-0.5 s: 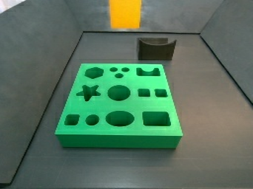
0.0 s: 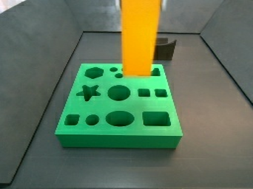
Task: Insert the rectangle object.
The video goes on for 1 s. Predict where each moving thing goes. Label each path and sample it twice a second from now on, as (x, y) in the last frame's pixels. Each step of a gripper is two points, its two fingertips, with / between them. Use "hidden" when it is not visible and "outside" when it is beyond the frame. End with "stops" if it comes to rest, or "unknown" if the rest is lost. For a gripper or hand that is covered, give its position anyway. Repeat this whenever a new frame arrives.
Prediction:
orange rectangular block: (140, 33) (155, 65) (164, 82)
robot gripper: (118, 9)/(164, 9) (135, 59)/(178, 60) (146, 77)/(188, 79)

